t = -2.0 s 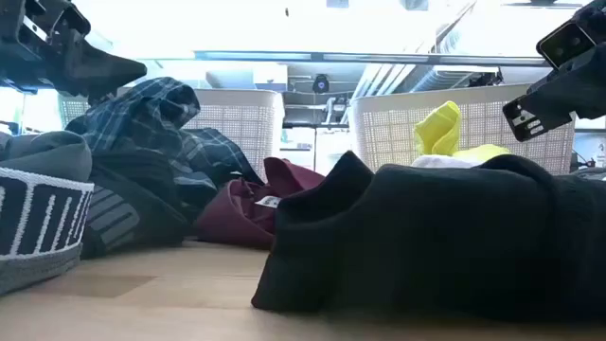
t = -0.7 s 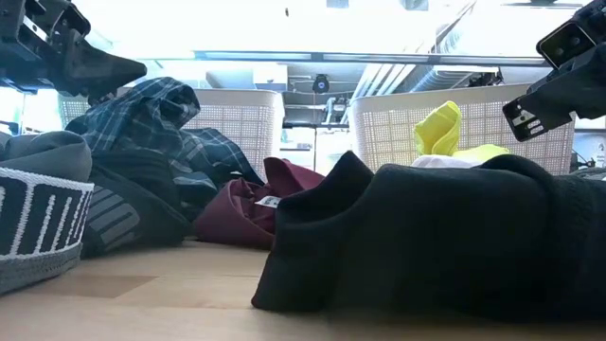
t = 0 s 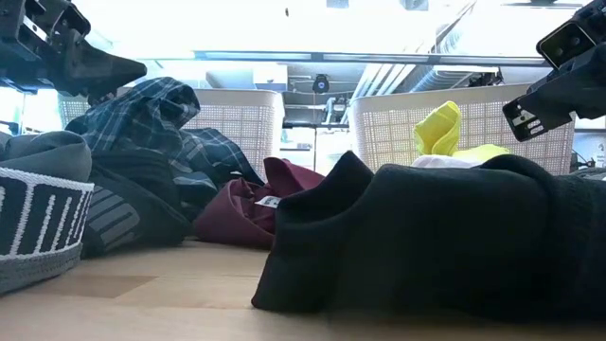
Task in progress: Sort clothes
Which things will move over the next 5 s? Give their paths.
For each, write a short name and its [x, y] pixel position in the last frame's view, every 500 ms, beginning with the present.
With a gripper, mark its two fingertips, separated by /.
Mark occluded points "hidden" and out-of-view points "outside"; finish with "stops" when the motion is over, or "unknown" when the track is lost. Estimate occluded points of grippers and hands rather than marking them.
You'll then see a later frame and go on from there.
light grey garment: [587, 176] [587, 176] [587, 176] [587, 176] [587, 176] [587, 176] [587, 176] [587, 176] [575, 158] [555, 129] [535, 99]
robot's right gripper: [536, 97]/[521, 105] [535, 97]/[521, 106] [511, 54]/[502, 68] outside outside [526, 78]/[505, 91] outside/[597, 156] outside outside [549, 118]/[549, 118] [518, 17]/[517, 18]

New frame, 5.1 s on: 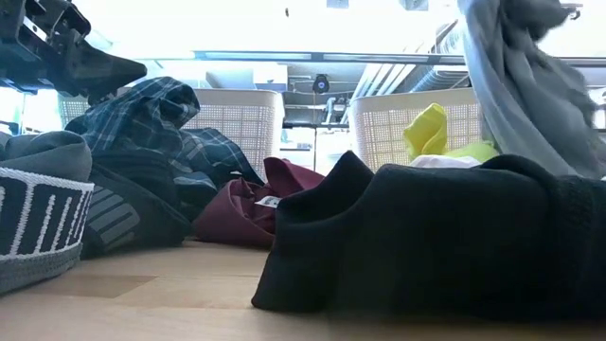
light grey garment: [531, 93] [457, 50] [462, 36] [469, 60] [447, 91] hidden hidden hidden hidden hidden hidden
robot's right gripper: outside outside outside outside [442, 80]/[442, 80] [456, 133]/[458, 131] [444, 88]/[454, 86] [448, 11]/[457, 19] [442, 2]/[449, 12] [403, 0]/[414, 14] [410, 30]/[420, 41]

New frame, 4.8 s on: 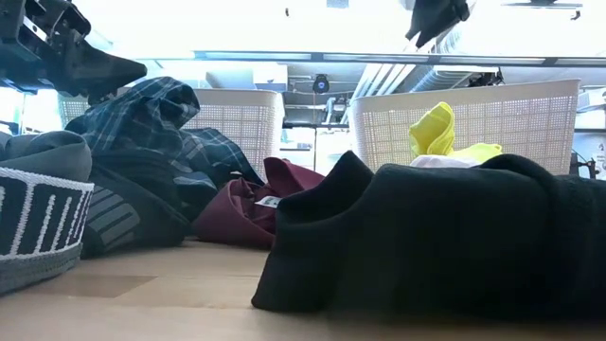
blue plaid shorts: [163, 150] [163, 150] [163, 150] [163, 150] [163, 150] [169, 159] [174, 169] [180, 178] [183, 128] [187, 81] [193, 50]
robot's left gripper: [144, 69]/[144, 69] [144, 69]/[144, 69] [144, 69]/[144, 69] outside outside [180, 28]/[175, 23] [171, 103]/[159, 107] [166, 194]/[162, 202] [172, 173]/[172, 173] outside outside
robot's right gripper: [409, 37]/[419, 45] outside/[429, 13] [429, 25]/[431, 37] [392, 8]/[396, 31] outside/[396, 25] [388, 24]/[391, 51] [375, 34]/[381, 59] [375, 34]/[381, 59] [374, 27]/[379, 54] stops

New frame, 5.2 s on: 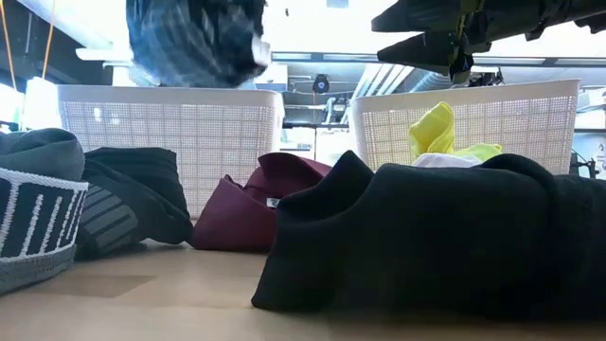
blue plaid shorts: [196, 38] [171, 102] hidden hidden hidden hidden hidden hidden hidden hidden hidden
yellow garment: [447, 146] [447, 146] [447, 146] [447, 146] [447, 146] [443, 144] [438, 142] [434, 127] [431, 91] [428, 55] [437, 106]
robot's left gripper: outside [201, 77]/[202, 79] [192, 71]/[198, 77] [219, 25]/[220, 21] [232, 0]/outside [231, 7]/[229, 3] [230, 5]/[229, 1] outside outside stops
robot's right gripper: [370, 28]/[377, 55] [370, 28]/[377, 55] [366, 33]/[374, 59] outside/[387, 24] [467, 71]/[453, 81] [445, 185]/[448, 181] [452, 215]/[453, 215] [391, 27]/[391, 27] outside outside [418, 83]/[419, 83]

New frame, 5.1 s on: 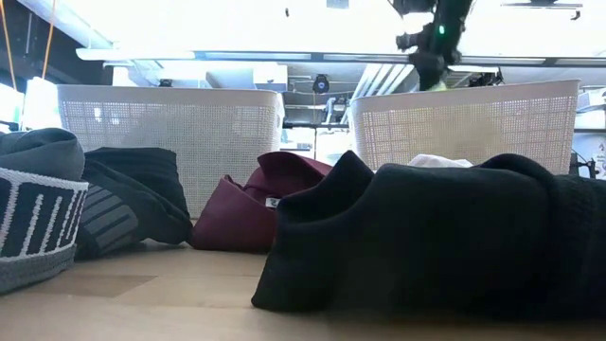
small black garment: hidden hidden hidden hidden hidden hidden hidden [309, 156] [272, 110] [211, 32] [205, 63]
robot's left gripper: outside outside [208, 17]/[205, 9] [238, 33]/[237, 24] [308, 122]/[315, 121] [332, 159]/[351, 169] [332, 225]/[341, 234] [331, 194]/[332, 196] [312, 31]/[313, 31] outside [224, 93]/[225, 94]
robot's right gripper: [425, 100]/[427, 99] [423, 67]/[434, 64] outside [424, 30]/[426, 59] [384, 100]/[396, 116] [378, 103]/[390, 119] [377, 99]/[389, 117] [377, 73]/[387, 99] [379, 64]/[389, 92] stops

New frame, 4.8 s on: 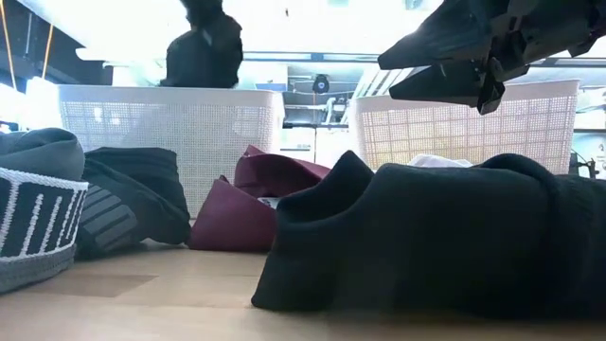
white garment: [440, 167] [440, 167] [440, 167] [440, 167] [440, 167] hidden [431, 170] [440, 38] [417, 40] [428, 68] [439, 89]
robot's left gripper: [230, 50]/[231, 52] [215, 132]/[216, 133] [219, 118]/[228, 120] [248, 41]/[254, 37] outside outside outside outside [261, 13]/outside [262, 22]/[263, 10] [262, 23]/[263, 11]
robot's right gripper: [379, 67]/[389, 93] [379, 67]/[389, 93] [379, 67]/[389, 93] [395, 60]/[397, 87] [455, 91]/[439, 113] [422, 239]/[419, 235] [421, 200]/[421, 200] [411, 19]/[411, 19] [395, 20]/[396, 20] [411, 75]/[411, 75] [440, 101]/[440, 101]

